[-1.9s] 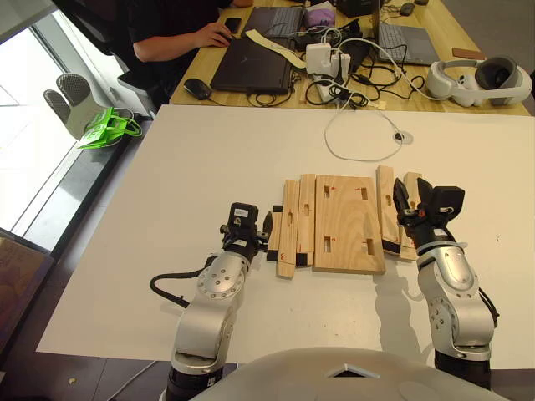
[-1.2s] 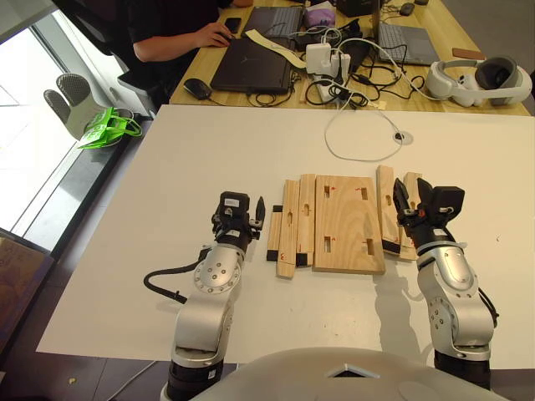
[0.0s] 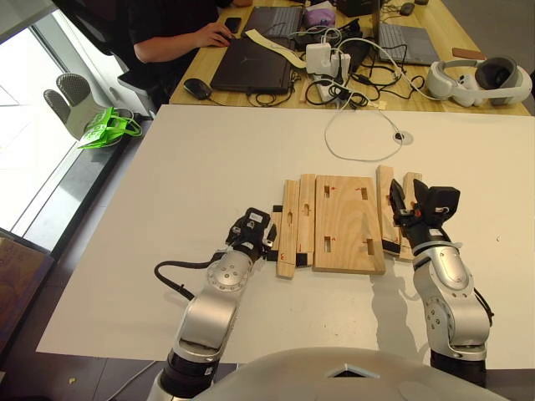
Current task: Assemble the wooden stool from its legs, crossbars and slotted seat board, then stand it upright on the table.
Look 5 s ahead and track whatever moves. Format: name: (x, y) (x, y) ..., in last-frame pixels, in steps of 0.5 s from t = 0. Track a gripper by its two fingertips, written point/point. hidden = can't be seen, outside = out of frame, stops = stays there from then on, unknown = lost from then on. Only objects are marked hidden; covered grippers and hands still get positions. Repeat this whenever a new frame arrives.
short wooden crossbar with black ends: (275, 233) (275, 233) (275, 233) (275, 233) (273, 232) (273, 232) (273, 230) (280, 219) (315, 167) (326, 157) (330, 148)
left gripper: (241, 219)/(275, 224) (232, 214)/(265, 221) (237, 216)/(270, 224) (257, 216)/(285, 227) (252, 207)/(280, 222) (257, 214)/(281, 227) (263, 224)/(279, 233) (272, 221)/(283, 228) (302, 166)/(315, 179) (312, 157)/(325, 171) (309, 153)/(327, 173)
right gripper: (393, 179)/(415, 179) (397, 175)/(419, 175) (396, 173)/(419, 173) (395, 169)/(417, 170) (397, 166)/(420, 169) (397, 165)/(420, 166) (398, 164)/(420, 165) (389, 161)/(409, 163) (342, 150)/(354, 153) (335, 145)/(341, 150) (339, 136)/(344, 142)

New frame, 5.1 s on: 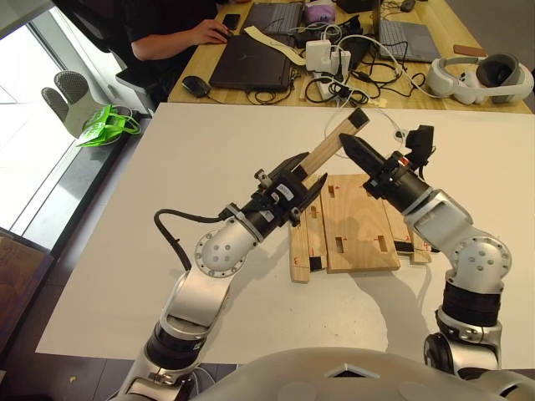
short wooden crossbar with black ends: (330, 145) (388, 166) (446, 187) (438, 186) (431, 185) (431, 185) (440, 189) (441, 189) (440, 189) (439, 189) (446, 170)
wooden leg marked 4: (417, 216) (417, 216) (417, 216) (417, 216) (416, 216) (417, 217) (421, 219) (424, 218) (426, 218) (429, 217) (431, 199)
short wooden crossbar with black ends: (431, 226) (431, 226) (431, 226) (432, 226) (432, 226) (433, 226) (437, 227) (441, 228) (446, 229) (451, 230) (452, 229)
left gripper: (308, 152)/(327, 174) (289, 152)/(309, 170) (269, 152)/(292, 166) (273, 152)/(295, 167) (277, 151)/(299, 167) (260, 158)/(282, 169) (210, 175)/(234, 174) (200, 176)/(224, 173) (200, 174)/(224, 171) (199, 172)/(223, 170) (208, 159)/(233, 159)
right gripper: (339, 134)/(344, 140) (392, 158)/(398, 160) (445, 182)/(452, 179) (438, 181)/(446, 178) (432, 180)/(439, 177) (432, 180)/(440, 178) (443, 184)/(450, 181) (443, 185)/(451, 182) (441, 185)/(448, 182) (439, 185)/(446, 182) (447, 166)/(455, 165)

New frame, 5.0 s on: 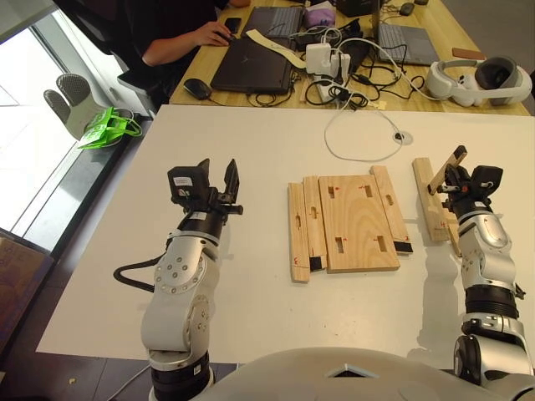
short wooden crossbar with black ends: (446, 170) (429, 178) (423, 179) (422, 179) (422, 179) (425, 180) (393, 192) (383, 181) (389, 155) (394, 129) (396, 150)
wooden leg marked 4: (431, 199) (414, 207) (410, 208) (410, 208) (411, 208) (412, 207) (411, 205) (412, 192) (414, 171) (415, 150) (417, 168)
slotted wooden seat board: (357, 223) (357, 223) (357, 223) (357, 223) (357, 223) (357, 223) (357, 223) (354, 222) (350, 222) (345, 221) (345, 221)
wooden leg marked 3: (298, 231) (298, 231) (298, 231) (298, 231) (298, 231) (298, 231) (298, 231) (296, 231) (291, 231) (287, 231) (287, 231)
wooden leg with black tip: (314, 222) (314, 222) (314, 222) (314, 222) (314, 222) (314, 222) (314, 222) (312, 222) (307, 221) (303, 221) (303, 221)
wooden leg with black tip: (391, 209) (391, 209) (391, 209) (391, 209) (392, 209) (393, 208) (393, 208) (390, 207) (386, 205) (381, 204) (381, 204)
right gripper: (447, 166)/(455, 165) (430, 174)/(438, 172) (436, 121)/(451, 119) (442, 69)/(461, 69) (449, 56)/(469, 57) (456, 95)/(476, 99) (426, 107)/(447, 106) (418, 110)/(437, 107) (425, 107)/(440, 103) (431, 104)/(443, 99) (441, 115)/(450, 113)

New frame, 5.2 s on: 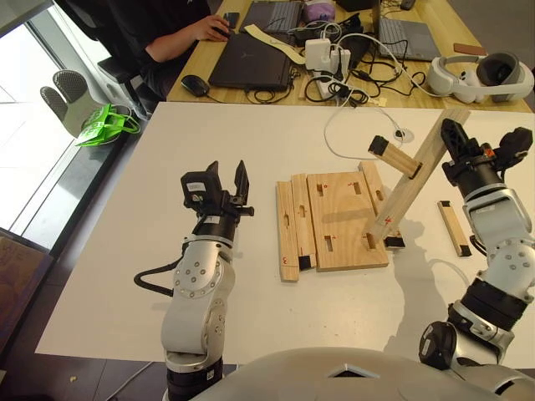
short wooden crossbar with black ends: (396, 158) (386, 134) (349, 105) (334, 98) (355, 124) (375, 150) (392, 182) (396, 183) (393, 186) (390, 194) (384, 188)
wooden leg marked 4: (417, 175) (405, 158) (375, 130) (364, 122) (385, 141) (406, 161) (422, 189) (429, 184) (426, 187) (420, 195) (416, 190)
left gripper: (217, 160)/(242, 160) (235, 154)/(259, 154) (275, 155)/(299, 158) (289, 159)/(314, 165) (264, 170)/(291, 173) (239, 180)/(268, 181) (211, 173)/(237, 170) (206, 176)/(231, 171) (204, 175)/(229, 170) (208, 175)/(232, 170) (213, 173)/(237, 167)
right gripper: (445, 119)/(453, 119) (446, 99)/(452, 100) (416, 66)/(423, 69) (405, 58)/(413, 62) (424, 87)/(431, 90) (442, 116)/(450, 118) (458, 157)/(465, 157) (461, 149)/(468, 149) (454, 148)/(462, 148) (445, 153)/(452, 152) (435, 146)/(443, 146)

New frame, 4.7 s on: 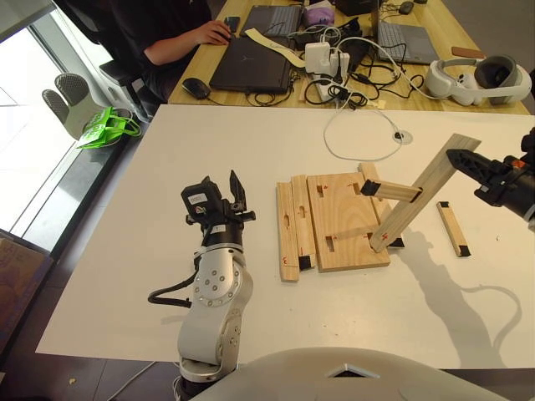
short wooden crossbar with black ends: (392, 191) (378, 186) (363, 180) (374, 177) (386, 175) (318, 99) (312, 80) (303, 91) (309, 91) (357, 120) (404, 177)
wooden leg marked 4: (423, 193) (411, 189) (396, 183) (410, 173) (423, 163) (349, 114) (342, 104) (338, 108) (347, 105) (391, 127) (436, 170)
slotted wooden seat board: (347, 221) (346, 221) (341, 221) (341, 216) (340, 211) stops
left gripper: (208, 175)/(232, 170) (217, 171)/(241, 165) (226, 155)/(250, 152) (224, 156)/(249, 153) (223, 157)/(248, 154) (300, 129)/(324, 131) (313, 134)/(339, 139) (289, 135)/(316, 138) (268, 143)/(296, 143) (235, 158)/(261, 155) (196, 172)/(220, 163)
right gripper: (447, 151)/(455, 150) (427, 143)/(436, 144) (407, 134)/(419, 138) (422, 122)/(438, 126) (436, 109)/(457, 114) (375, 68)/(382, 73) (373, 52)/(380, 58) (377, 72)/(385, 75) (389, 81)/(398, 84) (427, 102)/(436, 102) (465, 137)/(474, 135)

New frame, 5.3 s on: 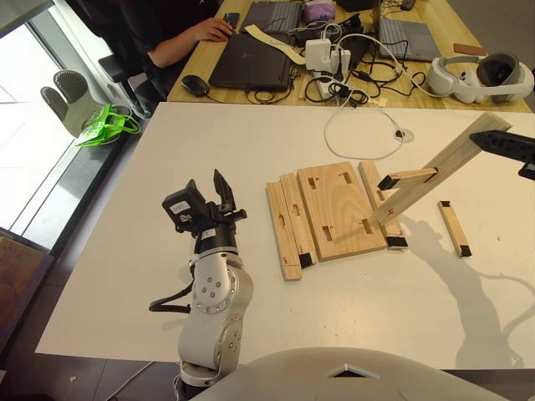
short wooden crossbar with black ends: (408, 178) (402, 181) (397, 185) (392, 191) (389, 202) (364, 193) (347, 175) (347, 169) stops
wooden leg marked 4: (440, 170) (434, 176) (427, 181) (424, 185) (425, 187) (401, 175) (385, 160) (385, 154) stops
slotted wooden seat board: (339, 211) (339, 211) (339, 211) (341, 212) (345, 213) (333, 203) (323, 188) (323, 183) stops
left gripper: (192, 179)/(215, 169) (195, 178)/(218, 169) (199, 178)/(222, 169) (200, 178)/(223, 169) (197, 178)/(220, 169) (201, 171)/(224, 163) (207, 161)/(231, 154) (210, 156)/(235, 150) (207, 167)/(232, 160) stops
right gripper: (470, 136)/(478, 134) (463, 142)/(471, 140) (456, 148)/(464, 147) (451, 156)/(460, 155) (448, 165)/(460, 163) (416, 155)/(434, 152) (396, 137)/(417, 135) (411, 103)/(430, 103) (435, 180)/(451, 175) (414, 216)/(430, 207) (395, 226)/(412, 216)

